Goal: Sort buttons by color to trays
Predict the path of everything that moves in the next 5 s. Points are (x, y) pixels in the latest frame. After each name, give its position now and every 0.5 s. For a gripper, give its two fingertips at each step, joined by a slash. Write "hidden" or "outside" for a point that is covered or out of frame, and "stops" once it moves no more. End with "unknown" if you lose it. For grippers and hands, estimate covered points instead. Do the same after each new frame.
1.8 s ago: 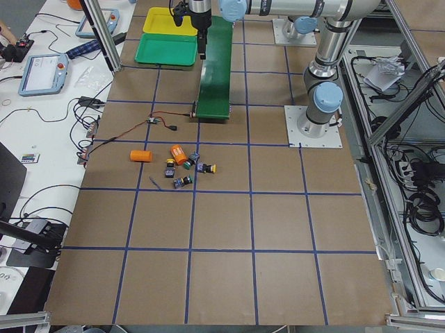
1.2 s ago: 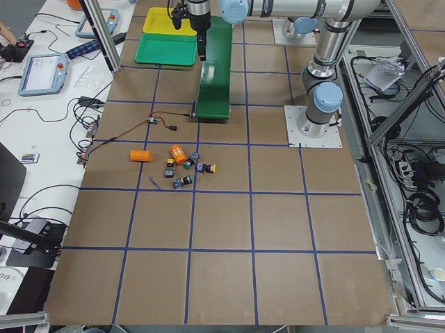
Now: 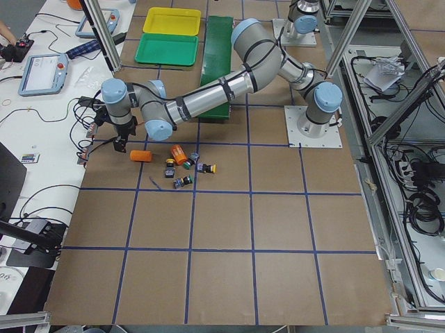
plain orange cylinder: (141, 156) (141, 156) (143, 149) (162, 109) (189, 97) (215, 86) (216, 90) (216, 91) (216, 89) hidden hidden
robot's left gripper: (125, 151)/(134, 135) (135, 163)/(141, 147) (144, 158)/(146, 149) (158, 120)/(163, 112) (194, 92)/(202, 86) (210, 90)/(220, 88) (214, 93)/(224, 92) (208, 92)/(223, 91) (195, 97)/(213, 94) (173, 129)/(191, 121) (156, 145)/(174, 138)

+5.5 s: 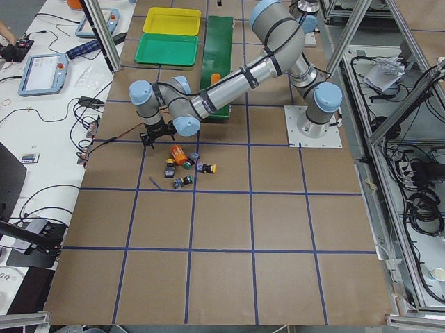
plain orange cylinder: (216, 81) (216, 79) (216, 77) (216, 75) (216, 73) (217, 71) (217, 68) hidden (218, 64) (218, 63) (218, 61)
orange cylinder with white print: (179, 154) (179, 154) (179, 154) (179, 154) (181, 147) (184, 136) (187, 125) (199, 96) (202, 82) (203, 79) (204, 76)
robot's left gripper: (155, 148)/(173, 140) (155, 151)/(173, 143) (159, 153)/(176, 144) (170, 154)/(186, 144) (178, 155)/(190, 148) (179, 147)/(188, 142) (188, 117)/(198, 114) (195, 97)/(205, 95) (198, 85)/(208, 83) (199, 80)/(209, 78) (200, 78)/(210, 77)

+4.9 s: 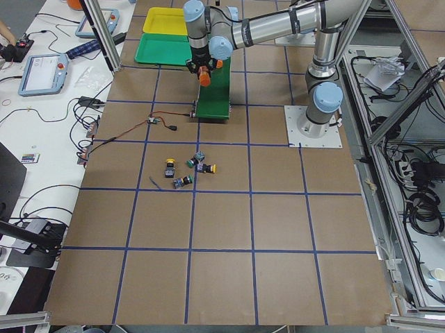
plain orange cylinder: (218, 61) (218, 59) (218, 57) hidden hidden hidden (218, 47) (219, 44) (219, 42) (220, 40) (220, 38)
orange cylinder with white print: (204, 76) (204, 77) (204, 77) (204, 78) (206, 81) (209, 86) (212, 89) (212, 86) (213, 83) hidden hidden
robot's left gripper: (200, 78)/(210, 77) (200, 79)/(209, 78) (200, 80)/(209, 78) (200, 80)/(210, 78) (204, 82)/(214, 80) (207, 90)/(217, 89) (205, 91)/(218, 88) (199, 88)/(217, 83) (197, 112)/(214, 101) (192, 139)/(206, 125) (170, 158)/(186, 146)

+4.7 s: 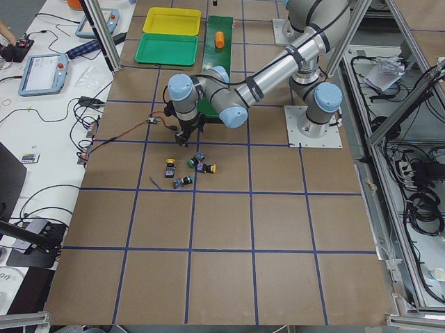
plain orange cylinder: (220, 40) (220, 37) (220, 35) (220, 33) (220, 31) (220, 29) (220, 28) (221, 26) (221, 24) stops
orange cylinder with white print: hidden hidden (213, 76) (214, 73) (214, 70) (214, 68) (215, 66) hidden hidden hidden hidden
yellow push button: (170, 169) (170, 169) (170, 169) (170, 169) (170, 169) (172, 161) (180, 137) (191, 120) (203, 108) (213, 97) (214, 95)
robot's left gripper: (185, 147)/(199, 134) (164, 162)/(182, 152) (155, 168)/(175, 162) (159, 171)/(178, 165) (164, 177)/(178, 172) (167, 175)/(175, 172) (173, 152)/(181, 149) (195, 123)/(204, 121) (205, 108)/(213, 107) (203, 107)/(219, 104) (187, 128)/(206, 124)

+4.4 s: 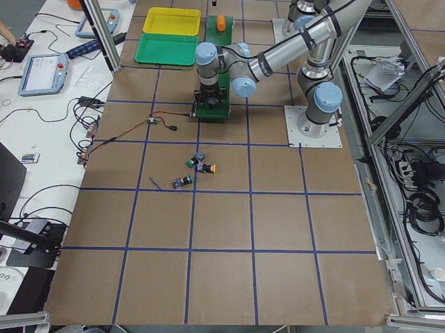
plain orange cylinder: (221, 23) (221, 21) (221, 20) (221, 18) (222, 17) (222, 15) (222, 13) (222, 11) hidden hidden hidden
orange cylinder with white print: hidden hidden hidden (216, 54) (216, 53) (216, 51) (216, 49) (216, 47) (216, 45) (216, 42) (216, 41)
yellow push button: (213, 98) (213, 96) (214, 93) (215, 91) (215, 89) (215, 87) (215, 85) (215, 82) hidden hidden hidden
green push button: (195, 160) (195, 160) (195, 160) (195, 160) (196, 160) (195, 161) (193, 158) (192, 147) (201, 130) (211, 111) (217, 99)
robot's left gripper: (205, 106)/(219, 104) (190, 123)/(209, 119) (176, 144)/(196, 141) (177, 154)/(196, 151) (189, 160)/(207, 155) (190, 162)/(208, 157) (192, 159)/(203, 156) (191, 144)/(202, 142) (198, 111)/(208, 106) (210, 102)/(218, 96) (212, 101)/(220, 94)
robot's right gripper: (214, 6)/outside (210, 7)/outside (196, 7)/(204, 1) (194, 6)/(204, 1) (198, 4)/outside (202, 10)/(217, 9) (204, 17)/(220, 16) (207, 25)/(223, 24) stops

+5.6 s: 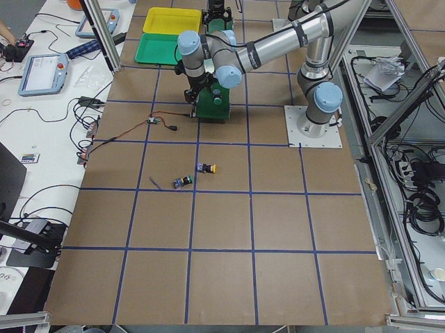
green push button: (217, 97) (217, 94) (217, 91) (217, 89) (218, 87) hidden hidden hidden hidden hidden hidden
yellow push button: (207, 168) (207, 168) (207, 168) (207, 168) (207, 168) (206, 152) (208, 131) (212, 117) (216, 103) hidden hidden
robot's left gripper: (195, 108)/(208, 96) (189, 139)/(200, 123) (191, 160)/(200, 143) (194, 172)/(201, 155) (201, 173)/(205, 156) (204, 164)/(205, 156) (203, 117)/(204, 110) (213, 102)/(212, 96) (214, 103)/(213, 96) (205, 102)/(205, 88) (185, 123)/(186, 108)
robot's right gripper: (208, 32)/(224, 30) (207, 34)/(223, 32) (205, 33)/(221, 31) (205, 33)/(221, 32) (204, 32)/(220, 31) (205, 33)/(221, 32) (207, 36)/(223, 36) (208, 41)/(223, 42) (210, 47)/(225, 48) (211, 50)/(226, 50) (211, 51)/(227, 51)

